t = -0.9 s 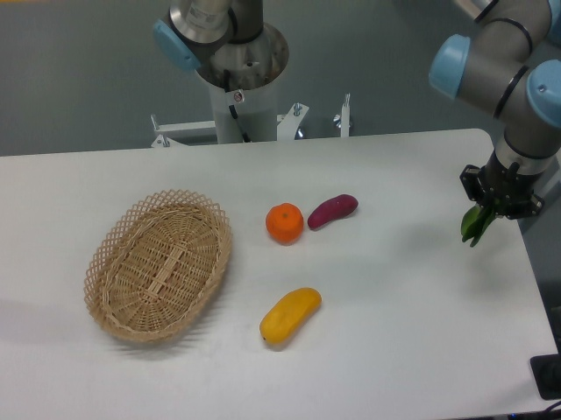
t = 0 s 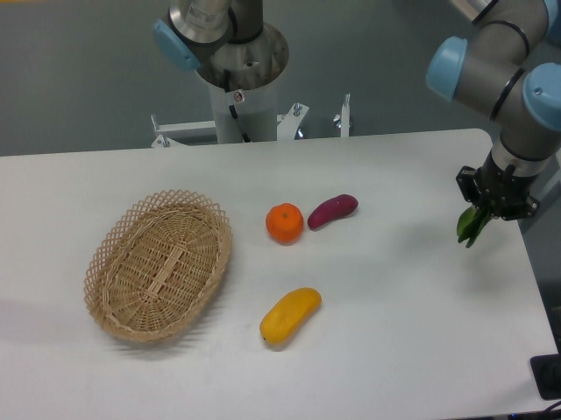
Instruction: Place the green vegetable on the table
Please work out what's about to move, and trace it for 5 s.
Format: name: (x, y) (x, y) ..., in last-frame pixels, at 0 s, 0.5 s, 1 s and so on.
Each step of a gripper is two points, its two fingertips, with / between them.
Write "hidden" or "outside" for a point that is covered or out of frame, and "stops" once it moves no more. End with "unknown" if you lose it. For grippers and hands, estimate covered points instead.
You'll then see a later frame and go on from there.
green bok choy: (475, 220) (446, 220) (410, 225) (384, 254) (383, 280) (382, 307) (408, 313) stops
gripper: (486, 219)/(476, 215) (466, 218)/(457, 213) (421, 220)/(413, 215) (376, 253)/(367, 249) (385, 284)/(375, 281) (412, 287)/(364, 272) (461, 256)/(413, 235) (505, 236)/(458, 211) (537, 228)/(489, 203) (541, 226)/(494, 200) (540, 227)/(494, 200)

